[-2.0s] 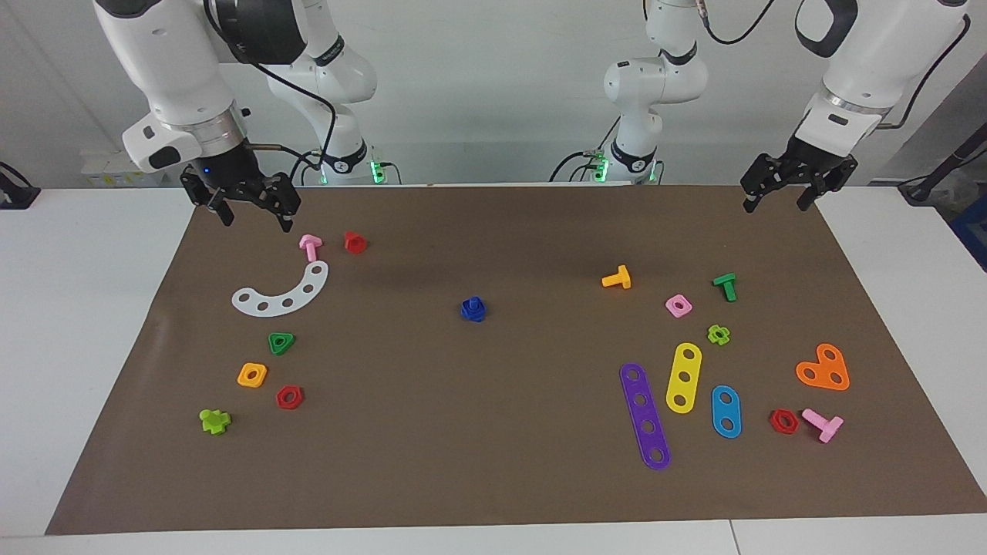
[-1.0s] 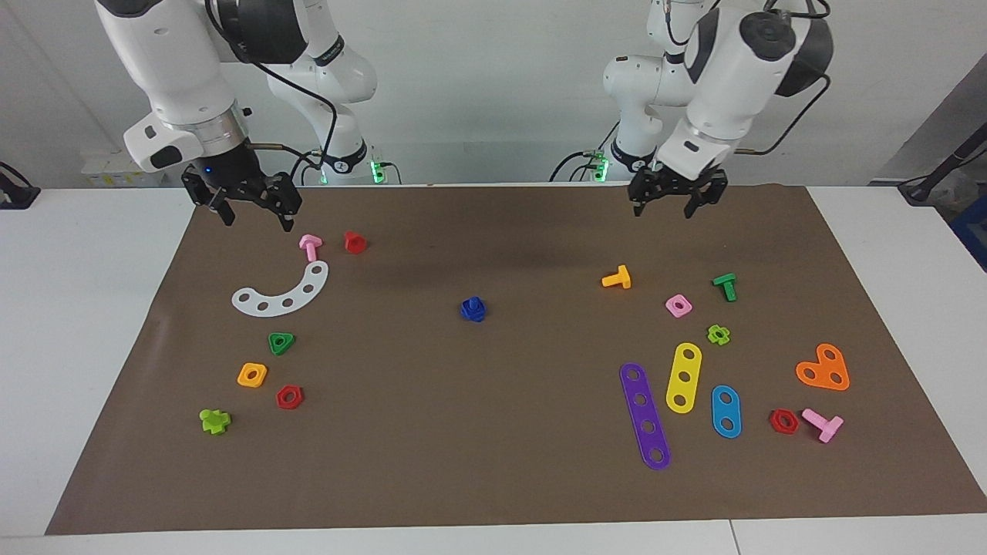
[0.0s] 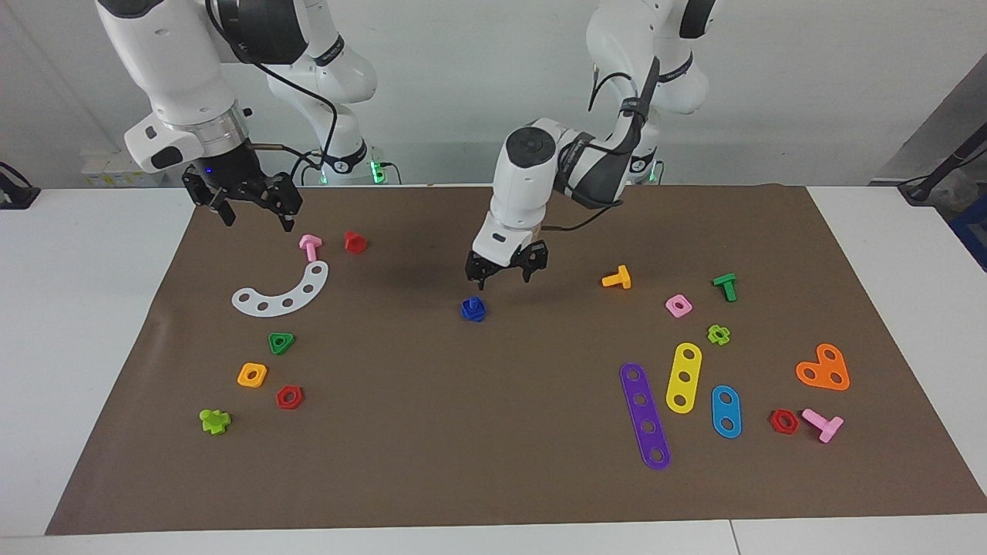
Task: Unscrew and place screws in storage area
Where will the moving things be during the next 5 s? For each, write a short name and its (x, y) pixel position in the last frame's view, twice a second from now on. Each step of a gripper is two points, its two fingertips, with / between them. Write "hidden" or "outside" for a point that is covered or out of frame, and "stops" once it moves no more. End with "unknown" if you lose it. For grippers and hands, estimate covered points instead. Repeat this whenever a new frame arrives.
blue square nut: (472, 308) (472, 308) (472, 308) (473, 308) (478, 305) (483, 297) (508, 300) (566, 314) (622, 319) (626, 325) (629, 324)
robot's left gripper: (481, 286)/(523, 279) (457, 304)/(496, 297) (457, 307)/(493, 301) (460, 310)/(492, 304) (465, 311)/(486, 307) (468, 302)/(487, 297) (502, 310)/(519, 300) (566, 316)/(585, 309) (621, 323)/(641, 323) (621, 324)/(643, 326) (654, 289)/(698, 292)
robot's right gripper: (233, 221)/(287, 227) (233, 221)/(287, 227) (232, 221)/(286, 227) (232, 221)/(286, 227) (232, 221)/(286, 227) (232, 221)/(286, 227) (236, 226)/(290, 232) (296, 245)/(348, 246) (389, 272)/(435, 272) (445, 301)/(482, 300) (464, 306)/(495, 304)

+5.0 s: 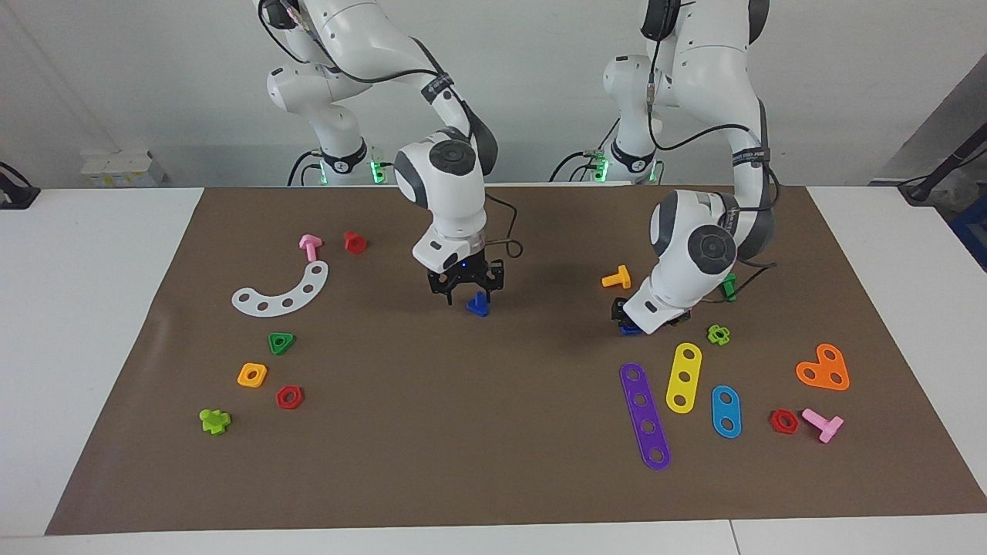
blue screw: (478, 305) (478, 305) (478, 305) (478, 305) (455, 307) (386, 316) (349, 331) (329, 339) stops
robot's left gripper: (647, 295)/(691, 298) (719, 202)/(765, 203) (759, 195)/(809, 193) (761, 204)/(811, 200) (761, 204)/(811, 200) (761, 204)/(812, 200) (758, 205)/(808, 201) (751, 207)/(800, 205) stops
robot's right gripper: (463, 305)/(495, 303) (467, 306)/(490, 304) (468, 305)/(488, 304) (471, 302)/(488, 301) (460, 302)/(469, 301) (363, 314)/(372, 313) (326, 329)/(335, 328) (320, 334)/(337, 331) (285, 313)/(333, 308) (243, 266)/(299, 267) (231, 219)/(290, 223)

